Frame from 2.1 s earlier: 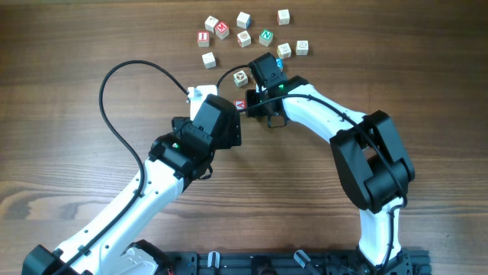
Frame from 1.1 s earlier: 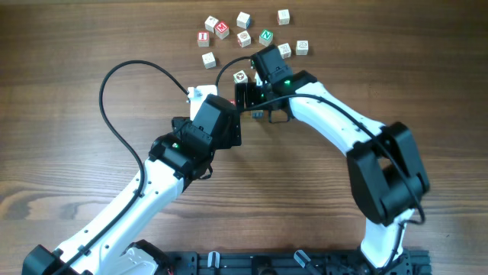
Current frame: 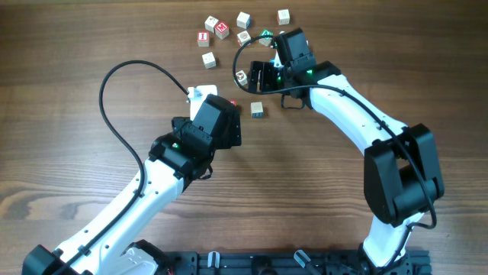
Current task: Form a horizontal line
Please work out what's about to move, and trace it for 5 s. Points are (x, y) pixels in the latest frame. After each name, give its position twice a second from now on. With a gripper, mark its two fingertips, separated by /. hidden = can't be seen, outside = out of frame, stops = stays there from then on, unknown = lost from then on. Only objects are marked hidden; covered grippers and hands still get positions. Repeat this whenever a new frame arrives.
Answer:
robot's right gripper: (247, 75)/(279, 77) (254, 58)/(284, 63) (256, 45)/(285, 49) (257, 29)/(287, 32) (255, 34)/(284, 37) (255, 40)/(283, 43) (258, 39)/(287, 43) (263, 42)/(293, 45) (279, 46)/(291, 48) (282, 49)/(291, 51) (295, 61)/(304, 63)

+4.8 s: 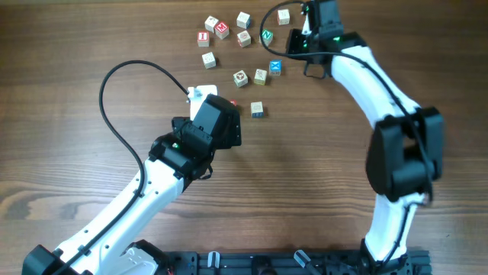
robot's right gripper: (290, 45)/(299, 46) (290, 87)/(299, 88) (271, 104)/(279, 104) (267, 108)/(285, 109) (259, 107)/(291, 109) (268, 93)/(291, 96) (295, 86)/(296, 87) (286, 99)/(286, 99) (275, 101)/(275, 101) (293, 101)/(293, 102) (281, 122)/(281, 122)

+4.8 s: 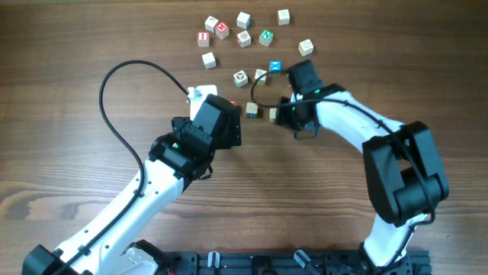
cream wooden block: (274, 115) (270, 113) (267, 110) (264, 108) stops
robot's left gripper: (191, 122)/(231, 121) (191, 122)/(231, 121) (191, 122)/(231, 121) (191, 122)/(231, 121) (191, 122)/(231, 121) (191, 122)/(231, 120) (203, 116)/(242, 114) (191, 104)/(192, 104) (200, 107)/(200, 107) (195, 109)/(195, 108) (195, 108)/(195, 108)
robot's right gripper: (283, 121)/(283, 121) (275, 119)/(276, 119) (275, 115)/(275, 115) (273, 106)/(273, 106) (270, 98)/(270, 98) (295, 94)/(296, 94) (295, 103)/(296, 103) (295, 103)/(296, 103) (295, 100)/(295, 100) stops

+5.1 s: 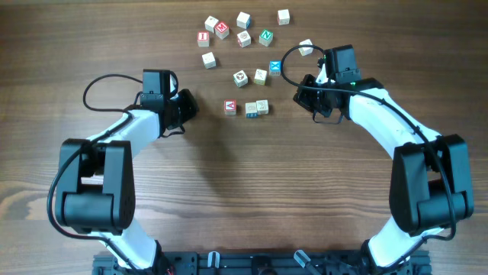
robot's left gripper: (195, 106)/(196, 106) (205, 100)/(205, 100) (219, 100)/(219, 100) (220, 104)/(220, 103) (223, 105)/(223, 105) (233, 107)/(233, 107) (233, 107)/(233, 107) (233, 107)/(233, 107) (233, 107)/(233, 107) (232, 109)/(232, 108) (227, 108)/(228, 108)
robot's right gripper: (295, 97)/(296, 97) (300, 99)/(300, 99) (297, 108)/(297, 108) (282, 110)/(282, 111) (280, 108)/(280, 108) (280, 107)/(280, 108) (276, 109)/(276, 109) (269, 111)/(269, 111) (280, 121)/(280, 121) (260, 131)/(261, 131) (258, 124)/(258, 124)

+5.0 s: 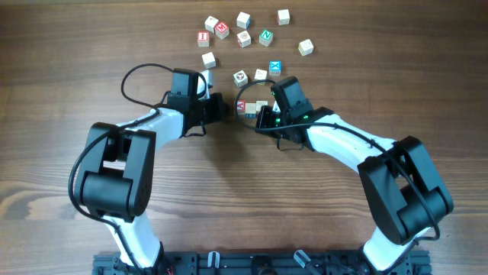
robot's left gripper: (227, 108)/(228, 108) (218, 112)/(221, 111) (205, 110)/(234, 102) stops
robot's right gripper: (258, 124)/(258, 124) (255, 124)/(255, 124) (253, 123)/(254, 123) (253, 122)/(253, 122) (248, 122)/(248, 122) (249, 120)/(249, 120) stops

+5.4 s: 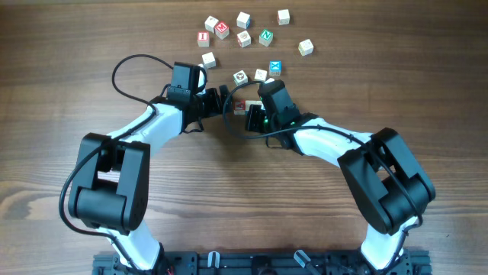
robot's left gripper: (202, 110)/(231, 102) (202, 110)/(231, 102) (202, 109)/(231, 102) (199, 104)/(229, 97) (205, 103)/(206, 103) (222, 100)/(222, 100) (224, 99)/(224, 99) (226, 100)/(226, 100) (228, 101)/(228, 101) (230, 103)/(230, 103) (231, 105)/(231, 105)
robot's right gripper: (249, 116)/(249, 116) (254, 120)/(254, 120) (271, 108)/(271, 108) (287, 102)/(287, 102) (285, 104)/(285, 104) (283, 102)/(283, 102) (278, 100)/(278, 100) (275, 100)/(275, 100) (272, 102)/(273, 102) stops

